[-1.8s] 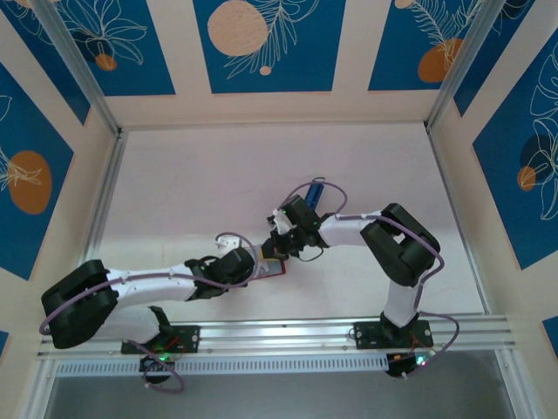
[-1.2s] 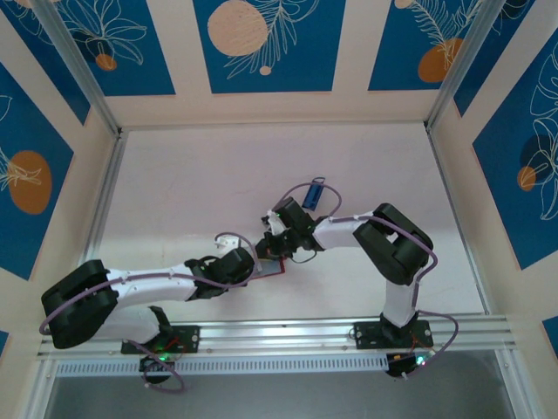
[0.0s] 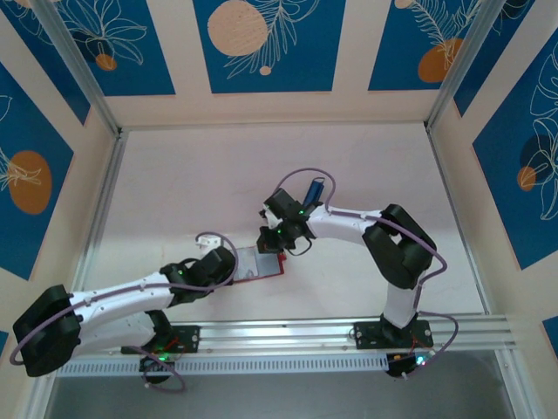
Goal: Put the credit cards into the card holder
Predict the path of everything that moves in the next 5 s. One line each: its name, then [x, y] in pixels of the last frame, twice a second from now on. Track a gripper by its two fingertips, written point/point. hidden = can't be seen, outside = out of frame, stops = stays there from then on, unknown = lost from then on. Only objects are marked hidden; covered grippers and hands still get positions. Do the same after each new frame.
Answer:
red card holder: [256, 264] [256, 264] [256, 264] [256, 264] [256, 264] [256, 263] [255, 263] [253, 263] [248, 264] [243, 266] [241, 266]
robot's left gripper: [224, 265]/[225, 265] [227, 269]/[227, 269] [227, 269]/[227, 269] [227, 269]/[227, 269] [227, 269]/[227, 269] [228, 269]/[228, 269] [230, 269]/[230, 269] [237, 267]/[237, 267] [227, 270]/[227, 270] [208, 273]/[208, 272] [207, 273]/[207, 273]
robot's right gripper: [260, 251]/[261, 251] [259, 262]/[259, 262] [254, 262]/[254, 262] [255, 262]/[256, 262] [278, 243]/[288, 241] [290, 251]/[290, 251] [296, 238]/[297, 238] [255, 246]/[255, 246] [239, 253]/[240, 253] [220, 263]/[220, 264] [216, 247]/[226, 247]

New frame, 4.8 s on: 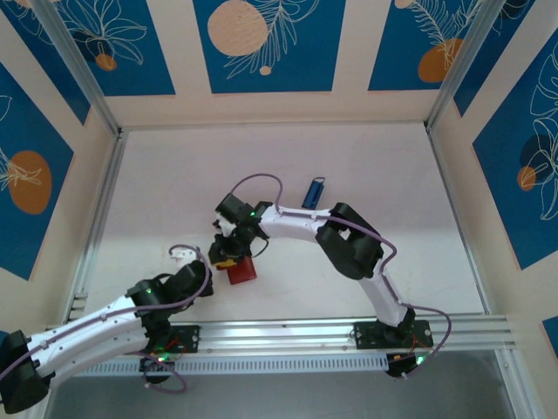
red card holder: [241, 266] [241, 266] [241, 266] [239, 266] [238, 266] [234, 267] [231, 268] [232, 261] [276, 251] [303, 252] [293, 257]
robot's left gripper: [206, 275]/[206, 274] [215, 262]/[216, 262] [247, 253]/[247, 253] [235, 259]/[235, 259] [234, 260]/[234, 260] [230, 263]/[230, 263] [227, 263]/[227, 263] [223, 264]/[226, 263] [216, 264]/[221, 263] [215, 266]/[220, 265] [211, 265]/[216, 264]
robot's right gripper: [213, 264]/[221, 264] [238, 233]/[247, 233] [267, 246]/[275, 248] [260, 250]/[270, 252] [247, 259]/[255, 261] [239, 259]/[245, 261] [235, 262]/[239, 263] [237, 262]/[237, 262] [280, 235]/[280, 235] [314, 240]/[315, 240] [264, 257]/[272, 253]

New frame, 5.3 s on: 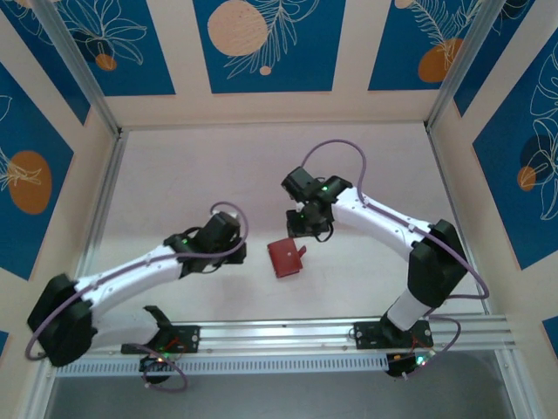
robot's left gripper: [238, 249]/[242, 249] [289, 239]/[291, 240] [288, 247]/[289, 247] [288, 247]/[289, 247] [288, 247]/[289, 247] [289, 247]/[289, 247] [289, 248]/[290, 248] [277, 248]/[278, 248] [271, 259]/[271, 259] stops
robot's right gripper: [294, 234]/[302, 233] [302, 241]/[311, 241] [303, 247]/[308, 248] [302, 248]/[303, 248] [300, 248]/[303, 248] [301, 248]/[302, 248] [296, 251]/[296, 251] [291, 252]/[292, 252] [289, 253]/[289, 253] [288, 253]/[289, 253] [286, 256]/[286, 256]

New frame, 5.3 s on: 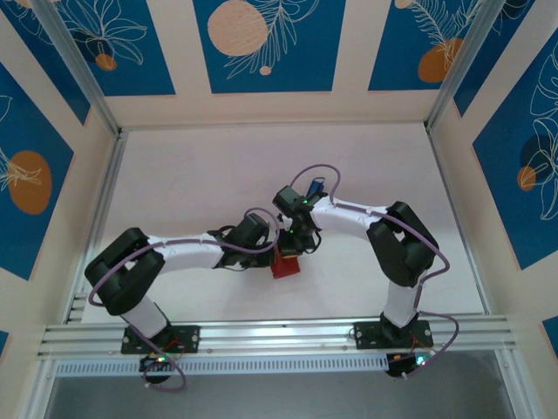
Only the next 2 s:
robot's left gripper: [272, 259]/[273, 259] [261, 242]/[274, 242] [176, 206]/[212, 206] [141, 213]/[173, 206] [156, 197]/[188, 195]
robot's right gripper: [285, 256]/[286, 256] [283, 223]/[309, 223] [352, 194]/[384, 201] [364, 197]/[394, 201] [359, 192]/[387, 194]

